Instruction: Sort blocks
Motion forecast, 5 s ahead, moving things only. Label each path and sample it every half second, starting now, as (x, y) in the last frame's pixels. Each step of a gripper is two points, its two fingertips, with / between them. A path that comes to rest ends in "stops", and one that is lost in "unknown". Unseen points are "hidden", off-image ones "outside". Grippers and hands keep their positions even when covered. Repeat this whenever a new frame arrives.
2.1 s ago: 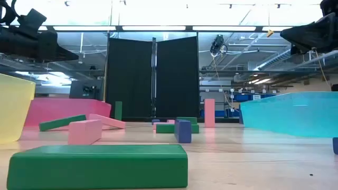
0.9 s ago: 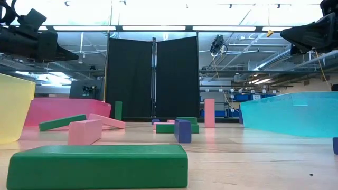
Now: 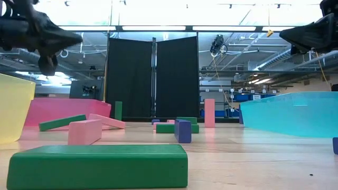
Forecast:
green block: (118, 111) (118, 111) (118, 111) (118, 111) (118, 111) (118, 111) (118, 111) (139, 95) (165, 75) (210, 58) (269, 67)
robot's left gripper: (84, 43)/(83, 41) (99, 44)/(103, 37) (128, 71)/(141, 67) (123, 91)/(135, 92) (113, 96)/(127, 99) (114, 106)/(128, 108) (116, 110)/(127, 112) (118, 111)/(122, 112) (136, 99)/(139, 99) (210, 50)/(213, 46) (270, 60)/(274, 57)
robot's right gripper: (280, 35)/(279, 36) (282, 3)/(281, 5) (278, 4)/(277, 5) (277, 7)/(276, 9) (276, 7)/(275, 9) (276, 7)/(275, 9) (276, 7)/(275, 9) (276, 7)/(275, 9) (276, 7)/(275, 9) outside/(279, 2) outside

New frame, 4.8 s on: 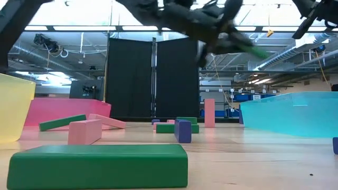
green block: (254, 51) (292, 92) hidden hidden hidden hidden hidden hidden hidden hidden hidden
robot's left gripper: (252, 48)/(255, 45) (269, 66)/(286, 53) (236, 10)/outside (149, 12)/(155, 1) outside outside (120, 14)/(122, 4) (115, 28)/(116, 19) (114, 34)/(115, 25) stops
robot's right gripper: outside outside outside (252, 17)/(251, 18) (219, 63)/(219, 62) (209, 83)/(209, 82) (200, 90)/(201, 88) (195, 85)/(197, 84) (194, 84)/(197, 84) (199, 88)/(201, 87) (206, 97)/(208, 95)

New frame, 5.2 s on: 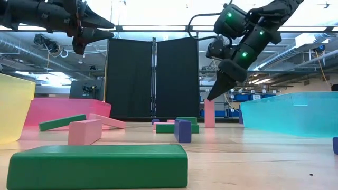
pink block: (210, 113) (210, 113) (210, 113) (210, 113) (170, 71) (107, 63) hidden hidden hidden hidden hidden
robot's left gripper: (114, 35)/(115, 27) (114, 35)/(115, 27) (114, 35)/(115, 27) (114, 35)/(115, 26) (114, 23)/(114, 13) (108, 16)/(108, 5) (109, 17)/(108, 6) (109, 18)/(108, 7) (110, 45)/(111, 36) (97, 69)/(95, 61) (62, 94)/(61, 92)
robot's right gripper: (208, 99)/(209, 97) (206, 102)/(208, 100) (203, 117)/(205, 114) (203, 116)/(204, 115) (163, 71)/(164, 72) (102, 58)/(105, 60) (77, 72)/(85, 75) (117, 60)/(128, 66) (185, 48)/(193, 53) (205, 47)/(212, 52) (204, 50)/(211, 54)

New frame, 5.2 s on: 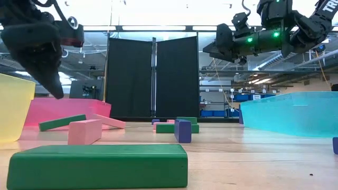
green block: (62, 122) (62, 122) (62, 122) (62, 122) (62, 122) (62, 122) (62, 122) (62, 122) (66, 116) (101, 81) (187, 60)
yellow plastic bin: (13, 108) (13, 101) (13, 94) (15, 91) (16, 91) (16, 91) (16, 91) (17, 91) (22, 101) (25, 108) (25, 108)
robot's left gripper: (61, 99)/(61, 99) (57, 113)/(60, 118) (54, 123)/(59, 126) (52, 129)/(57, 134) (53, 130)/(57, 134) (53, 130)/(57, 134) (54, 130)/(59, 133) (56, 130)/(59, 132) (60, 125)/(62, 126) (99, 87)/(103, 87) (189, 69)/(193, 66)
robot's right gripper: (203, 49)/(210, 53) (202, 49)/(208, 52) (201, 48)/(206, 51) (201, 47)/(206, 50) (201, 47)/(206, 50) (201, 47)/(206, 50) (201, 48)/(206, 50) (201, 48)/(206, 50) (201, 48)/(206, 50) (201, 41)/(205, 44) outside

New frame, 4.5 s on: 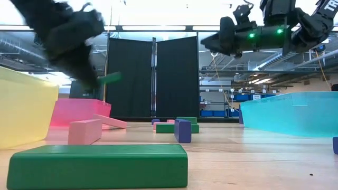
green block: (101, 81) (187, 60) (264, 68) hidden hidden hidden hidden hidden hidden hidden hidden
purple block: (242, 114) (242, 114) (242, 114) (242, 114) (242, 114) (242, 114) (242, 114) (242, 114) (242, 114) (236, 114) (181, 76)
robot's left gripper: (99, 87)/(103, 87) (189, 69)/(193, 66) (261, 78)/(268, 74) (253, 77)/(267, 66) (180, 34)/(185, 24) (167, 27)/(171, 17) (167, 28)/(171, 17) (166, 31)/(171, 21) (166, 32)/(171, 21) (165, 30)/(170, 19) (142, 8)/outside
robot's right gripper: (201, 41)/(205, 44) outside outside outside (222, 53)/(229, 54) (225, 81)/(237, 82) (229, 100)/(241, 99) (234, 108)/(246, 107) (239, 110)/(244, 109) (238, 110)/(241, 109) (179, 76)/(181, 78)

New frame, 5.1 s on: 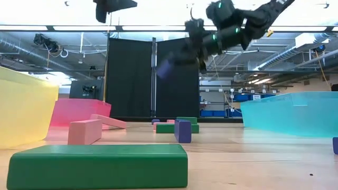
purple block: (167, 67) (123, 10) hidden hidden hidden hidden hidden hidden hidden hidden hidden
pink block: (109, 121) (109, 121) (109, 121) (109, 121) (109, 121) (109, 121) (110, 121) (111, 121) (116, 121) (126, 65) (87, 78)
robot's left gripper: (138, 4)/outside outside outside (127, 0)/outside (141, 53)/(146, 45) (129, 94)/(137, 91) (112, 116)/(120, 119) (103, 126)/(109, 130) (113, 125)/(115, 126) (123, 69)/(127, 69) (86, 83)/(90, 83)
robot's right gripper: (168, 60)/(170, 63) (131, 3)/(132, 9) outside/(29, 3) outside (205, 9)/(208, 23) (230, 4)/(232, 17) (230, 5)/(231, 18) (229, 7)/(231, 20) (229, 7)/(231, 20) (229, 8)/(231, 22) (200, 12)/(205, 24)

